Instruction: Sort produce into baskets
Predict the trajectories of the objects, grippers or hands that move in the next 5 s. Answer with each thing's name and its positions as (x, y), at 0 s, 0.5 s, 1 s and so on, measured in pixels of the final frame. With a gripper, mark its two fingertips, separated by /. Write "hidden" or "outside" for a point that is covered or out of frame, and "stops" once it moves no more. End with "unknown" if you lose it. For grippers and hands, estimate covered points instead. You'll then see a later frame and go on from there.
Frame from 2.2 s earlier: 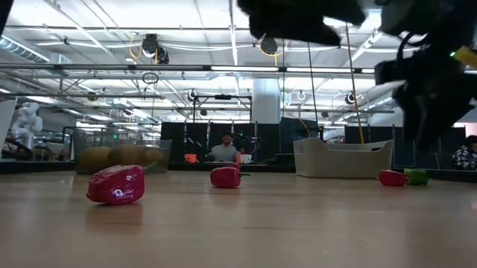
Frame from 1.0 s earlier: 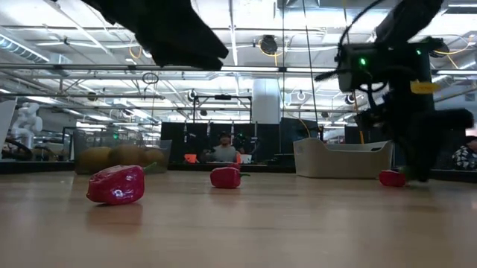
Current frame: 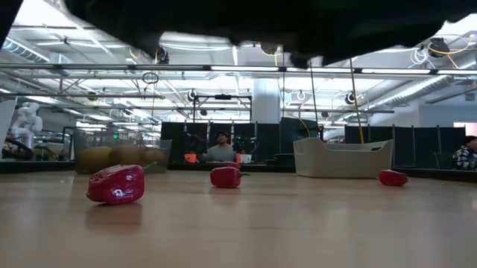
green pepper: hidden hidden hidden (465, 57) (463, 52) (461, 52) (403, 48) (345, 44) (204, 10) hidden hidden
robot's left gripper: (438, 20)/outside (427, 45)/outside (422, 40)/(474, 25) (439, 29)/outside (436, 32)/outside (450, 27)/(470, 18) (455, 25)/(456, 25) (431, 52)/(431, 52) outside outside outside
robot's right gripper: (454, 8)/(440, 17) (473, 35)/(460, 42) outside outside/(475, 79) outside/(472, 75) outside/(471, 71) (456, 70)/(445, 74) (462, 61)/(424, 79) outside/(435, 86) stops

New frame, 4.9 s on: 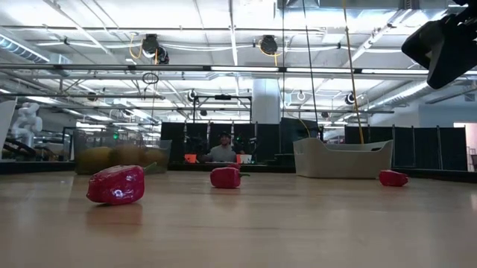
red pepper: (393, 178) (393, 178) (393, 178) (393, 178) (393, 178) (393, 178) (393, 178) (393, 178) (393, 178) (395, 176) (341, 103)
robot's left gripper: outside (62, 28)/(53, 19) (206, 71)/(207, 61) (236, 118)/(242, 114) (237, 116)/(242, 114) (257, 111)/(275, 109) (271, 118)/(294, 113) (273, 115)/(297, 109) (256, 124)/(278, 118) (180, 49)/(202, 51) (172, 76)/(189, 86)
robot's right gripper: outside/(435, 86) outside/(435, 86) (437, 72)/(405, 88) (429, 80)/(401, 94) (378, 84)/(373, 93) (375, 104)/(381, 108) (372, 143)/(383, 143) (377, 161)/(390, 162) (378, 190)/(391, 187) (384, 184)/(389, 182) (330, 110)/(336, 110)

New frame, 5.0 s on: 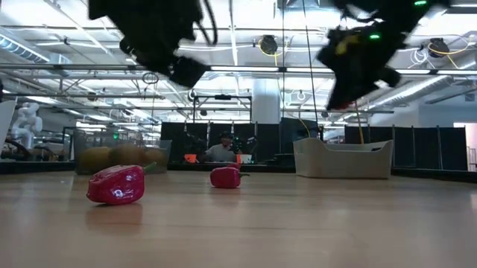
red pepper: (226, 177) (226, 177) (226, 177) (226, 177) (226, 177) (226, 177) (226, 176) (245, 138) (296, 95) (332, 119) (337, 128)
robot's left gripper: (172, 76)/(189, 86) (134, 67)/(150, 76) (111, 56)/(121, 62) (107, 41)/(112, 31) (108, 55)/(118, 48) (110, 49)/(120, 41) stops
robot's right gripper: (330, 110)/(336, 110) (328, 128)/(335, 127) (334, 139)/(348, 135) (282, 97)/(297, 104) (214, 101)/(228, 115) (212, 149)/(232, 148) (212, 194)/(232, 189) (225, 137)/(229, 137) (294, 93)/(297, 93) (329, 124)/(333, 121) (332, 131)/(339, 128)

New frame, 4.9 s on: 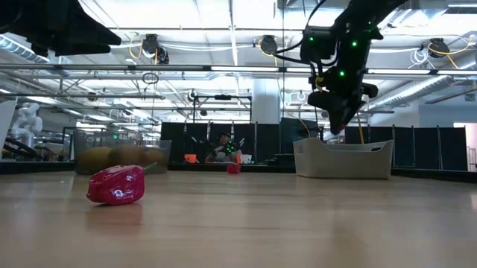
red pepper: hidden hidden hidden hidden hidden hidden hidden (437, 151) (313, 88) (301, 114) (324, 136)
robot's right gripper: (333, 131)/(339, 129) (322, 134)/(333, 134) (342, 103)/(351, 116) outside outside outside outside (472, 169)/(452, 170) (284, 80)/(283, 81) (312, 121)/(315, 118) (321, 132)/(328, 129)

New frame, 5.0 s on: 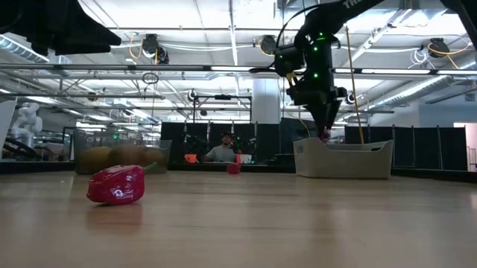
red pepper: (117, 185) (117, 185) (117, 185) (117, 185) (117, 185) (117, 185) (117, 185) (117, 186) (165, 134) (253, 65) (309, 93)
robot's right gripper: (321, 132)/(328, 129) (319, 132)/(326, 128) (301, 130)/(310, 127) (231, 85)/(239, 94) (137, 103)/(136, 101) (79, 109)/(87, 97) (83, 193)/(93, 177) (91, 210)/(103, 197) (125, 159)/(128, 158) (242, 74)/(240, 75) (305, 99)/(305, 99)

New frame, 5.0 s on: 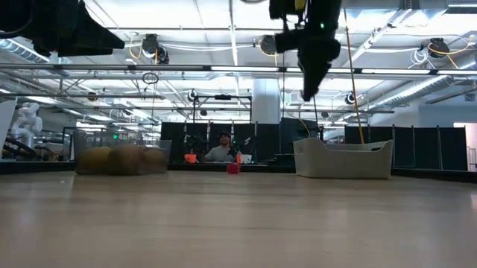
red pepper: (309, 93) (319, 102) hidden hidden hidden hidden hidden hidden hidden hidden hidden
red pepper: (233, 168) (233, 168) (233, 168) (233, 168) (233, 168) (230, 168) (217, 168) stops
robot's right gripper: (305, 99)/(305, 99) (318, 111)/(321, 110) (318, 113)/(324, 112) (279, 107)/(288, 108) (239, 136)/(251, 141) (224, 160)/(236, 162) (227, 164)/(238, 165) (227, 161)/(240, 163) (213, 142)/(226, 143) (211, 142)/(227, 141) (216, 153)/(233, 154)

